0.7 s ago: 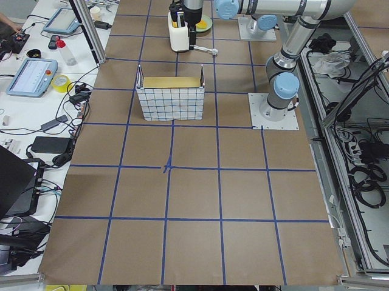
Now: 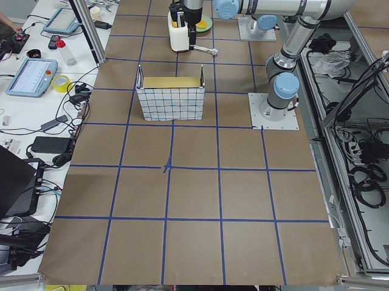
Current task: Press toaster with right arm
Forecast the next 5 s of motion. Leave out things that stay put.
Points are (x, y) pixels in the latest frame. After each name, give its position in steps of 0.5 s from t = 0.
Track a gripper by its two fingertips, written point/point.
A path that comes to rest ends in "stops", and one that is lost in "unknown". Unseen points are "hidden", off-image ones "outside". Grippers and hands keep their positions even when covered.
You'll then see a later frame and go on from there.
left gripper: outside outside outside outside outside (177, 10)/(180, 10) (177, 14)/(180, 14) (177, 15)/(180, 15) (177, 15)/(180, 15) (177, 17)/(180, 17) (177, 19)/(180, 19)

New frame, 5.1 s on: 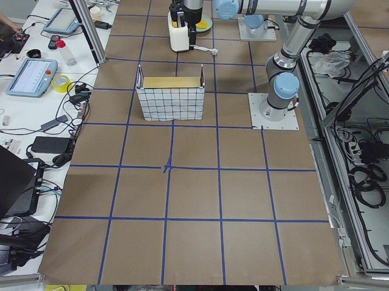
left gripper: (177, 19)/(180, 19) (177, 21)/(180, 21) (177, 24)/(180, 24) (177, 25)/(180, 25) (177, 21)/(180, 21) (177, 17)/(180, 17) (177, 12)/(180, 12) (177, 8)/(180, 8) outside outside outside

